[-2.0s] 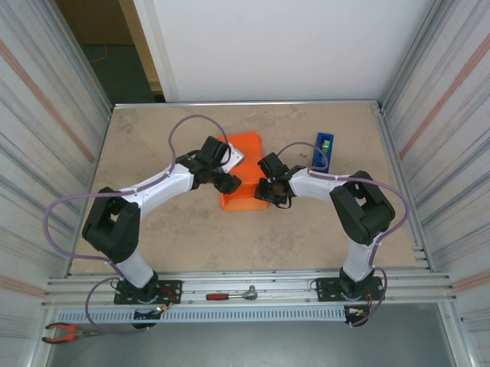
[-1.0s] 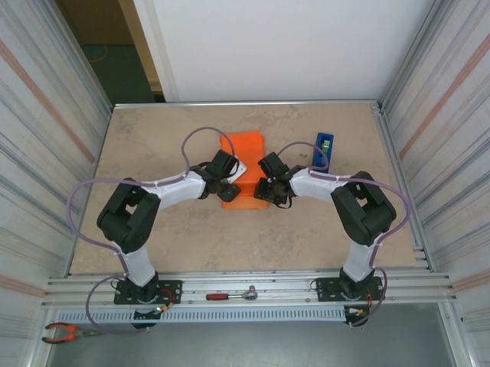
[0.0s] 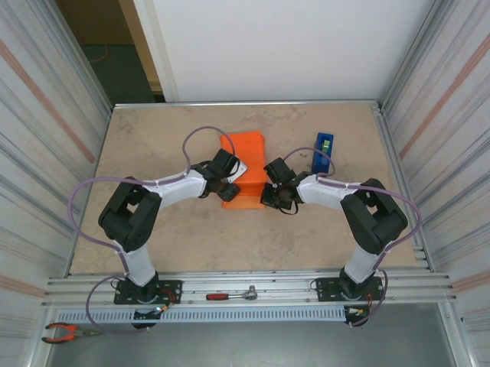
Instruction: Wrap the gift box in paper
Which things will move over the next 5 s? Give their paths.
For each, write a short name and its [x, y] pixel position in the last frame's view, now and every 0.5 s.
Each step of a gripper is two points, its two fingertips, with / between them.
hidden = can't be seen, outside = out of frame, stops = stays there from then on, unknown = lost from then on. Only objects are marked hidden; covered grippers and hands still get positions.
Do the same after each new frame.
robot's right gripper: [266, 201]/[267, 201] [259, 198]/[272, 202] [263, 200]/[263, 200] [255, 194]/[255, 194] [245, 187]/[251, 190] [243, 187]/[253, 192] [259, 190]/[259, 190] [247, 198]/[247, 198] [247, 195]/[247, 195] [250, 197]/[251, 197] [260, 193]/[260, 193]

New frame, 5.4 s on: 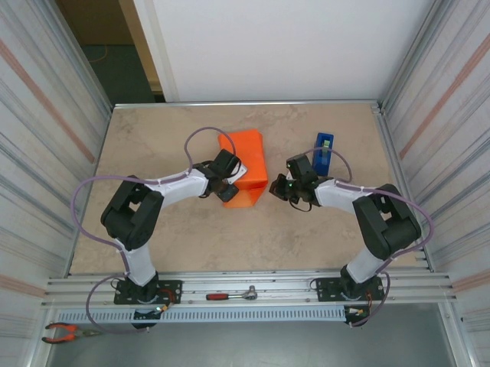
robot's left gripper: [222, 182]/[231, 191] [222, 182]/[231, 192] [224, 183]/[233, 192] [225, 179]/[236, 189] [211, 183]/[225, 183] [220, 197]/[224, 196] [220, 199]/[226, 198] [215, 197]/[226, 197] [208, 201]/[208, 201] [225, 201]/[225, 201] [230, 198]/[230, 198]
robot's right gripper: [271, 189]/[272, 189] [259, 187]/[260, 188] [255, 192]/[256, 192] [255, 193]/[255, 193] [249, 198]/[249, 198] stops

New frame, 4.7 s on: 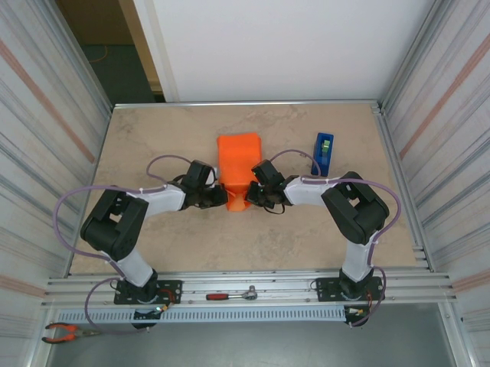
robot's left gripper: [227, 198]/[227, 198] [233, 197]/[233, 197] [237, 199]/[237, 199] [235, 199]/[235, 199] [236, 198]/[236, 198] [236, 177]/[237, 177] [236, 163]/[237, 163] [236, 169]/[237, 169] [237, 166]/[238, 166] [228, 158]/[230, 158] [229, 171]/[230, 171]
robot's right gripper: [248, 198]/[249, 198] [248, 198]/[249, 198] [248, 198]/[249, 198] [248, 199]/[248, 199] [251, 195]/[252, 195] [256, 189]/[256, 189] [255, 188]/[256, 188] [248, 194]/[248, 194] [241, 197]/[241, 197] [236, 201]/[236, 201] [228, 194]/[228, 194]

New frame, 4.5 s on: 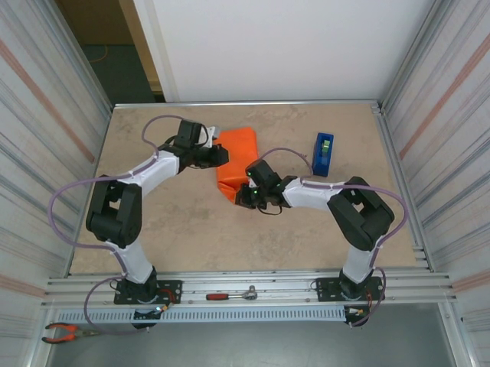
robot's left gripper: [228, 158]/[230, 158] [229, 170]/[230, 170] [233, 172]/[234, 172] [232, 166]/[233, 166] [233, 179]/[235, 179] [233, 181]/[234, 181] [233, 181]/[234, 181] [229, 170]/[233, 170] [227, 194]/[227, 194] [238, 197]/[238, 197] [238, 202]/[239, 202]
robot's right gripper: [237, 201]/[237, 201] [228, 194]/[228, 194] [231, 188]/[231, 188] [252, 185]/[252, 186] [269, 185]/[269, 185] [267, 183]/[267, 183] [258, 184]/[259, 184] [259, 192]/[259, 192] [254, 189]/[255, 189] [249, 198]/[249, 199] [248, 201]/[249, 201]

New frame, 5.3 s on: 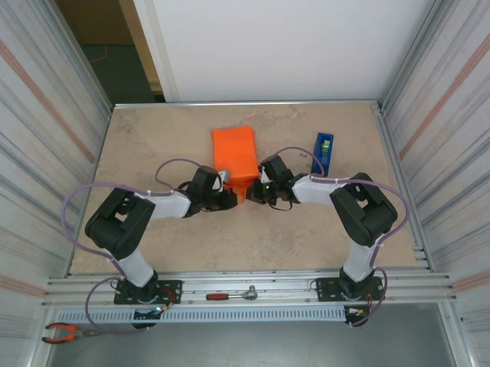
robot's left gripper: [237, 201]/[238, 201] [234, 197]/[235, 197] [235, 199]/[235, 199] [232, 190]/[232, 190] [212, 186]/[212, 186] [195, 190]/[196, 190] [216, 189]/[216, 188] [226, 186]/[226, 186] [231, 188]/[231, 188] [238, 190]/[238, 190] [210, 169]/[211, 169]
robot's right gripper: [246, 196]/[247, 196] [243, 194]/[243, 195] [244, 195]/[244, 195] [238, 194]/[238, 194] [239, 197]/[239, 197] [247, 191]/[247, 191] [246, 188]/[246, 188] [241, 187]/[241, 187] [236, 188]/[237, 188] [244, 185]/[244, 185] [244, 187]/[244, 187]

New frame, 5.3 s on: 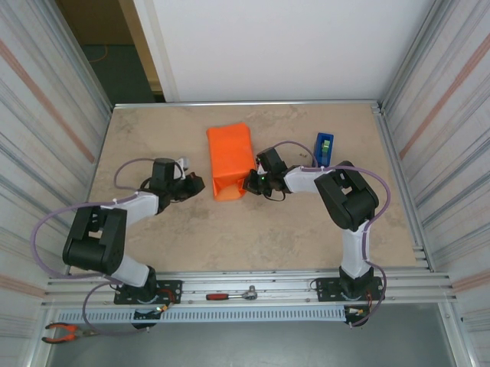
robot's left gripper: [204, 183]/[205, 183] [210, 189]/[212, 188] [207, 191]/[213, 189] [202, 189]/[205, 188] [198, 183]/[209, 179] [210, 181]/[217, 179] [212, 181]/[222, 180] [218, 184]/[222, 184] [219, 186]/[220, 186] [215, 183]/[225, 183] [201, 182]/[201, 182]

